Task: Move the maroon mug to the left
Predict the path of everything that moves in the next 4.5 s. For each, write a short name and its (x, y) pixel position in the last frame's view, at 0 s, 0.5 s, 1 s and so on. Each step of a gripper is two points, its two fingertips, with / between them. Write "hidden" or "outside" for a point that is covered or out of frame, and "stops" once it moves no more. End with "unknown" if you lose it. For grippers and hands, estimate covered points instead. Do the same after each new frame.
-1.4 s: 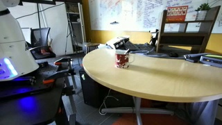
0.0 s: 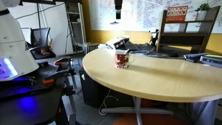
maroon patterned mug: (123, 59) (123, 59) (123, 59) (123, 59) (123, 59) (123, 59) (121, 58) (119, 55) (116, 52) (111, 49)
gripper: (119, 19)/(118, 16) (119, 36)/(119, 31) (111, 46)/(111, 42) (111, 47)/(112, 42) (120, 53)/(122, 47) (119, 61)/(120, 56) (119, 60)/(119, 59) (118, 58)/(118, 58) (116, 51)/(116, 51) (112, 48)/(112, 48)

